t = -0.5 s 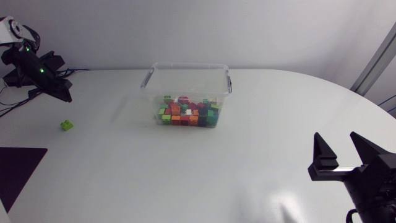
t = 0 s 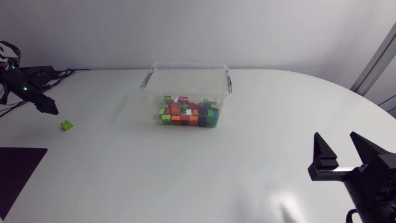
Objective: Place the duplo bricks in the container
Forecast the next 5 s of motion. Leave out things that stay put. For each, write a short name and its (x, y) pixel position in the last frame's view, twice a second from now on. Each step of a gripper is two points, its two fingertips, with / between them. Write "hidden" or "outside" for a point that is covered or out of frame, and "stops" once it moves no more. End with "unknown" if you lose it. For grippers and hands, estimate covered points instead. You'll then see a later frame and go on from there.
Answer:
lime green duplo brick: (67, 125) (68, 121) (68, 117) (69, 113) (106, 90) (143, 68) (176, 64) (192, 108) (202, 117) stops
robot's left gripper: (51, 108)/(60, 115) (62, 122)/(69, 132) (65, 123)/(70, 129) (67, 114)/(69, 118) (114, 91)/(118, 95) (151, 64)/(158, 68) (170, 55)/(177, 58) (167, 60)/(187, 68) (83, 37)/(115, 46) (47, 69)/(84, 78) (30, 106)/(70, 111)

